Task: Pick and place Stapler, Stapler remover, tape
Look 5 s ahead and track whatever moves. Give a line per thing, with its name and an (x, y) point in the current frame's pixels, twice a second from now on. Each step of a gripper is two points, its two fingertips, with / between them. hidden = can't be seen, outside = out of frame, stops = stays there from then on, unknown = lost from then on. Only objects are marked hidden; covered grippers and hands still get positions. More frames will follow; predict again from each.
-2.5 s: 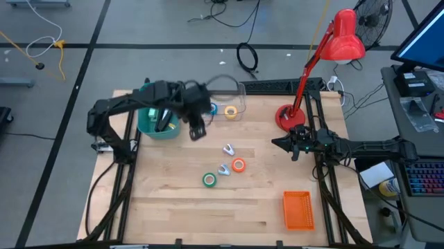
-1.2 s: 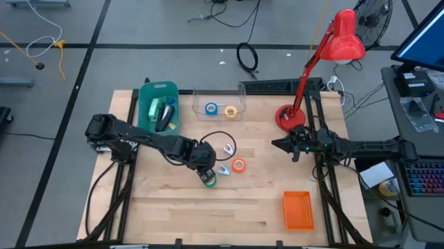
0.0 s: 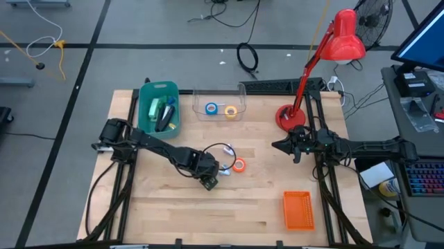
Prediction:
green tape roll: (210, 180) (209, 180) (203, 169) (207, 168) (209, 150) (210, 110) (214, 90) (217, 97) (219, 100) hidden hidden
robot's left gripper: (202, 176)/(206, 180) (202, 176)/(203, 177) (203, 165)/(204, 166) (212, 167)/(211, 169) (210, 144)/(211, 145) (206, 103)/(207, 104) (211, 83)/(212, 84) (220, 91)/(220, 92) (217, 98)/(217, 99) (212, 100)/(213, 101) (219, 101)/(219, 102)

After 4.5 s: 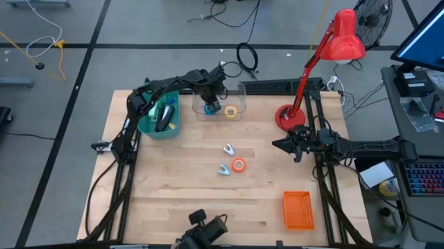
robot's left gripper: (212, 100)/(213, 101) (219, 101)/(219, 102) (220, 103)/(221, 105) (219, 101)/(219, 102) (218, 99)/(218, 100) (215, 99)/(216, 101) (219, 97)/(219, 98) (221, 96)/(221, 97) (219, 94)/(221, 96) (217, 92)/(221, 98) (221, 111)/(223, 120)

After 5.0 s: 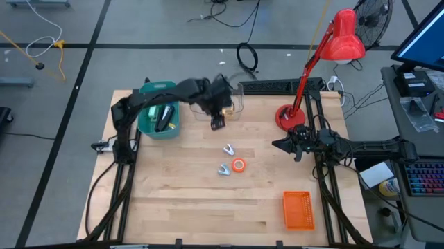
orange tape roll: (239, 165) (239, 165) (239, 165) hidden hidden hidden hidden (243, 132) (219, 106) hidden hidden
robot's left gripper: (221, 111)/(223, 120) (230, 141)/(232, 151) (237, 153)/(239, 163) (244, 162)/(243, 172) (241, 164)/(240, 174) (240, 166)/(240, 171) (242, 167)/(242, 169) (245, 136)/(246, 139) (218, 107)/(219, 108) (207, 86)/(209, 87) (208, 82)/(210, 83)

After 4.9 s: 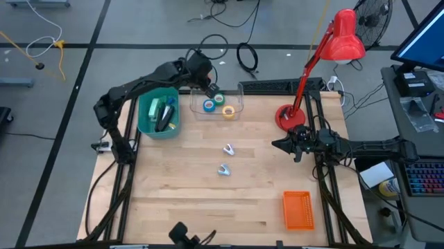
robot's left gripper: (207, 80)/(209, 81) (207, 95)/(208, 96) (205, 99)/(206, 100) (204, 101)/(205, 102) (204, 104)/(205, 105) (203, 103)/(206, 106) (202, 96)/(208, 103) (208, 96)/(214, 105) (219, 128)/(223, 140) (216, 140)/(222, 151) (205, 146)/(209, 157)

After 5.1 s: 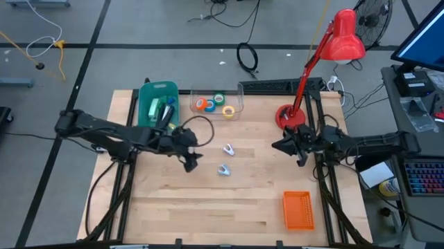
robot's left gripper: (199, 145)/(204, 156) (179, 140)/(182, 150) (165, 140)/(167, 150) (160, 139)/(161, 149) (162, 138)/(163, 147) (165, 144)/(161, 156) stops
robot's right gripper: (272, 144)/(272, 144) (252, 149)/(252, 149) (233, 155)/(233, 155) (226, 155)/(226, 155) (226, 154)/(226, 154) (224, 149)/(225, 148) (228, 148)/(231, 143) (227, 147)/(231, 142) (227, 145)/(231, 140) (226, 148)/(230, 144) (226, 149)/(230, 144)

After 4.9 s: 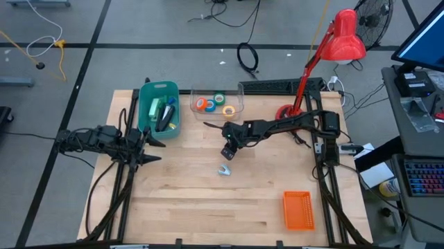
lavender staple remover: hidden hidden hidden (232, 147) (242, 153) (258, 169) (285, 192) (298, 205) (298, 209) hidden hidden
robot's right gripper: (226, 149)/(230, 144) (228, 148)/(230, 146) (229, 146)/(229, 146) (229, 143)/(230, 142) (239, 152)/(239, 151) (252, 161)/(251, 160) (282, 192)/(283, 191) (295, 198)/(296, 198) (297, 204)/(299, 204) (297, 202)/(299, 201) (296, 200)/(302, 200)

